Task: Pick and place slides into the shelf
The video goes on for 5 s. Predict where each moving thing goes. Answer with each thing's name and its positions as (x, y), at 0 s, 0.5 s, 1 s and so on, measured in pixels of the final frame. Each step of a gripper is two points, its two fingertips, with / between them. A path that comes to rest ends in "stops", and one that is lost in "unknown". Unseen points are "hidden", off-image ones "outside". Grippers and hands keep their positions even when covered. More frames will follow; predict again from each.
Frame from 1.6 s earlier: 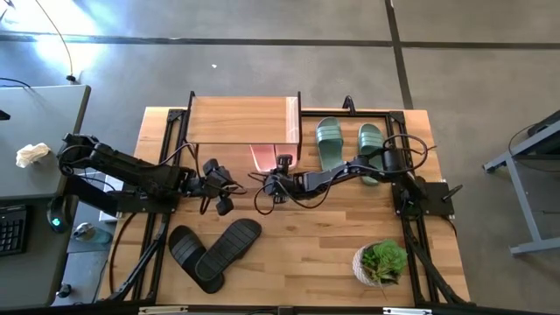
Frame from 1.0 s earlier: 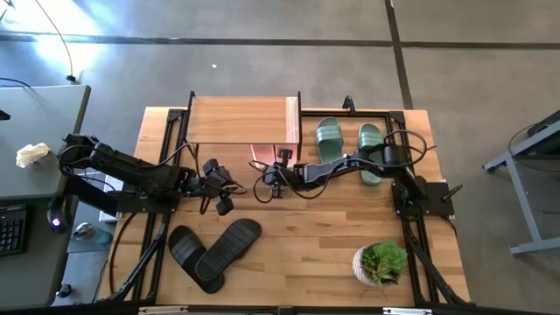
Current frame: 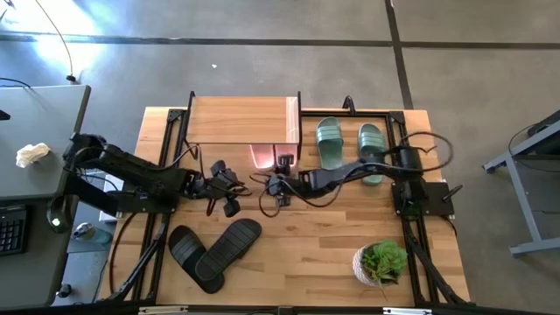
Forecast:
robot's left gripper: (245, 186)/(247, 189) (257, 181)/(258, 184) (261, 174)/(263, 178) (259, 168)/(261, 171) (260, 172)/(262, 175) (262, 184)/(263, 188) (261, 190)/(262, 194) stops
robot's right gripper: (272, 179)/(273, 172) (296, 184)/(296, 183) (305, 187)/(305, 187) (300, 186)/(300, 186) (296, 181)/(296, 181) (292, 173)/(292, 173) (291, 174)/(291, 174) (291, 171)/(291, 171) (293, 167)/(293, 167) (290, 176)/(290, 176) (291, 173)/(291, 173)

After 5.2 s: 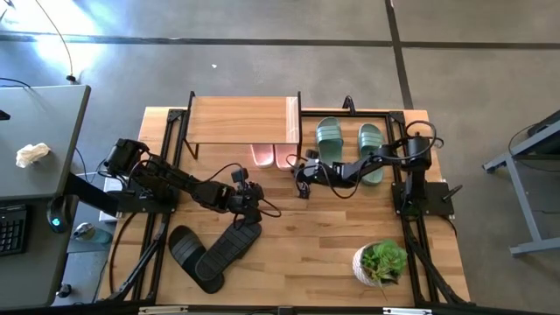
robot's left gripper: (261, 190)/(262, 194) (261, 190)/(262, 194) (261, 190)/(262, 194) (254, 224)/(254, 228) (217, 261)/(217, 266) (194, 273)/(194, 273) (181, 275)/(181, 275) (179, 284)/(179, 284) (188, 279)/(189, 285) (205, 268)/(204, 284) (207, 261)/(208, 273)
robot's right gripper: (291, 172)/(291, 172) (292, 170)/(292, 170) (291, 172)/(291, 172) (287, 194)/(287, 194) (297, 203)/(297, 203) (310, 194)/(310, 194) (311, 188)/(311, 188) stops

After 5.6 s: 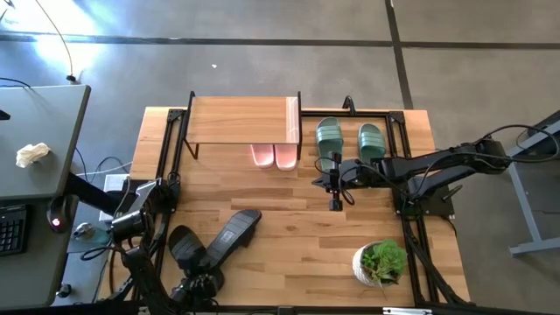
black slide sandal: (231, 240) (234, 226) (237, 212) (239, 201) (242, 198) (244, 195) (244, 194) (244, 193) (244, 195) (255, 199) (274, 204)
robot's left gripper: (210, 263)/(211, 268) (223, 263)/(226, 268) (227, 235)/(230, 240) (205, 213)/(206, 216) (207, 206)/(208, 208) (207, 200)/(207, 202) (207, 199)/(207, 201) (207, 199)/(207, 201) (208, 202)/(209, 204) (208, 210)/(208, 218) (213, 218)/(212, 225)
robot's right gripper: (312, 184)/(312, 184) (312, 184)/(312, 184) (315, 186)/(315, 186) (323, 195)/(323, 195) (307, 201)/(307, 200) (299, 182)/(297, 172) (287, 189)/(284, 180) (285, 186)/(282, 178) (281, 181)/(281, 180) (284, 180)/(284, 180) (315, 178)/(315, 177)

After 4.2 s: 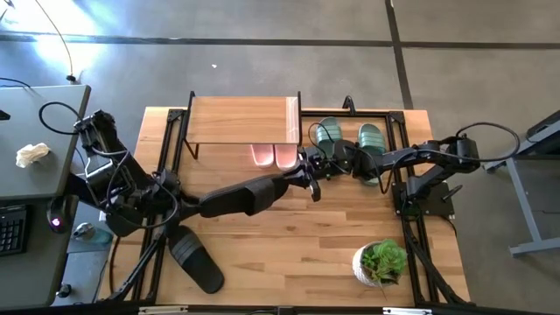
black slide sandal: (244, 196) (263, 201) (281, 206) (300, 211) (296, 212) (294, 214) (292, 216) (291, 216) (289, 211) (281, 211) (270, 218)
robot's left gripper: (208, 202)/(209, 206) (208, 214)/(207, 222) (225, 227)/(225, 233) (243, 228)/(243, 229) (250, 232)/(249, 234) (257, 232)/(254, 234) (262, 231)/(259, 232) (263, 234)/(262, 235) (263, 234)/(262, 234) (259, 224)/(259, 225) (271, 244)/(271, 246)
robot's right gripper: (281, 181)/(281, 180) (295, 180)/(295, 179) (322, 184)/(322, 184) (329, 189)/(329, 189) (325, 188)/(325, 188) (320, 192)/(320, 192) (318, 193)/(318, 193) (318, 192)/(318, 192) (320, 193)/(320, 190) (340, 174)/(341, 170) (348, 178)/(348, 172)

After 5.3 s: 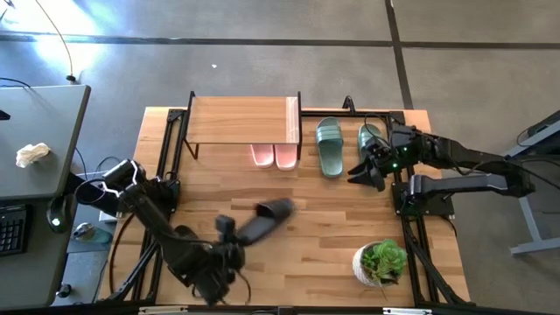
black slide sandal: (264, 222) (236, 198) (227, 183) (232, 174) (235, 168) stops
robot's left gripper: (247, 239)/(247, 242) (220, 219)/(220, 221) (227, 202)/(228, 204) (232, 189)/(233, 191) (237, 182)/(237, 185) (231, 183)/(232, 189) (228, 186)/(229, 196) (224, 212)/(225, 223) (199, 252)/(205, 262) (181, 255)/(190, 262) (184, 248)/(192, 255)

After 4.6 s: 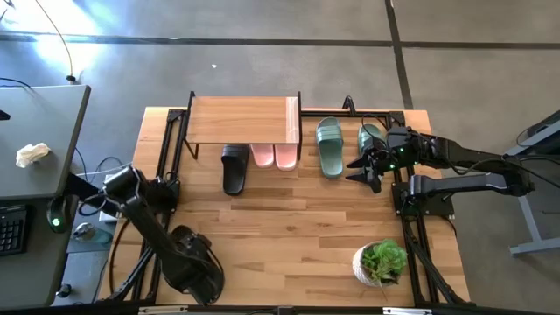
black slide sandal: (195, 259) (199, 255) (203, 251) (207, 247) (214, 236) (200, 204) (199, 191) (201, 185) (205, 178) (207, 172) (207, 169)
robot's left gripper: (182, 255)/(190, 263) (182, 246)/(190, 253) (187, 243)/(188, 244) (204, 233)/(205, 233) (214, 223)/(214, 223) (200, 192)/(200, 192) (194, 176)/(194, 176) (200, 176)/(200, 176) (212, 169)/(212, 169) (213, 161)/(213, 161) (205, 159)/(205, 159)

